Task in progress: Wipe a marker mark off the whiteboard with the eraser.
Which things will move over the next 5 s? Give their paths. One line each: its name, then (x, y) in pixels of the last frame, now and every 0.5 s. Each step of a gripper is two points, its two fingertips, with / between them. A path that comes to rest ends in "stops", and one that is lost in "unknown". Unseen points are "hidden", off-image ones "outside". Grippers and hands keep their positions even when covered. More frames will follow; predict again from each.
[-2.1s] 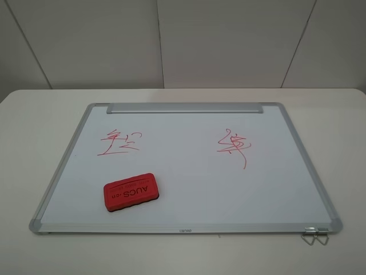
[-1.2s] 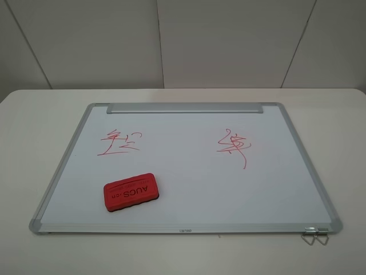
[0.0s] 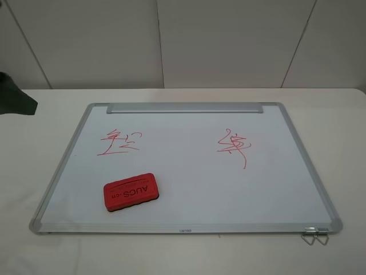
red whiteboard eraser: (131, 192) (131, 192) (131, 192) (131, 192) (131, 192) (131, 192) (131, 192) (131, 192) (131, 191) (130, 191) (117, 177)
black robot gripper: (36, 109)/(11, 99) (74, 137)/(56, 120) (113, 164)/(100, 141) (134, 183)/(124, 157) (133, 191)/(124, 164) (133, 196)/(124, 169) (133, 202)/(124, 174) (133, 207)/(125, 178) (135, 210)/(127, 183) (135, 210)/(127, 183) (125, 191)/(112, 170)

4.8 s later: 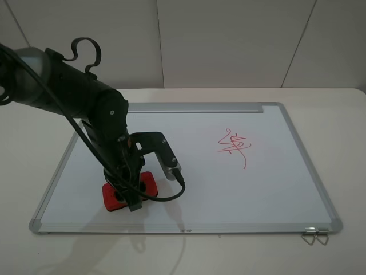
red whiteboard eraser: (130, 191) (102, 162) (87, 142) (90, 137) (93, 137) (97, 140) (102, 140) (104, 140) (107, 140) (118, 143) (136, 150)
black robot gripper: (136, 210)/(127, 183) (114, 171)/(95, 156) (102, 145)/(77, 138) (104, 140)/(80, 135) (106, 140)/(83, 136) (110, 143)/(87, 138) (114, 144)/(91, 138) (117, 144)/(94, 138) (119, 144)/(97, 138) (130, 148)/(108, 140) (147, 156)/(126, 145)

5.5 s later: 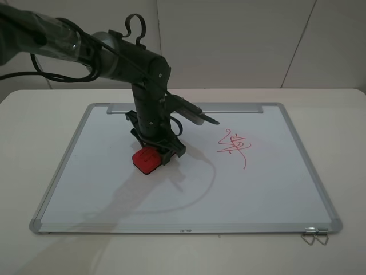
red whiteboard eraser: (154, 157) (120, 148) (96, 157) (83, 159) (82, 150) (91, 151) (84, 182) stops
black robot gripper: (165, 164)/(145, 151) (131, 154)/(110, 144) (108, 162)/(85, 154) (98, 163)/(71, 158) (99, 153)/(69, 151) (108, 154)/(77, 153) (100, 183)/(69, 182) (98, 184)/(66, 183) (108, 155)/(71, 154) (82, 112)/(36, 112) outside

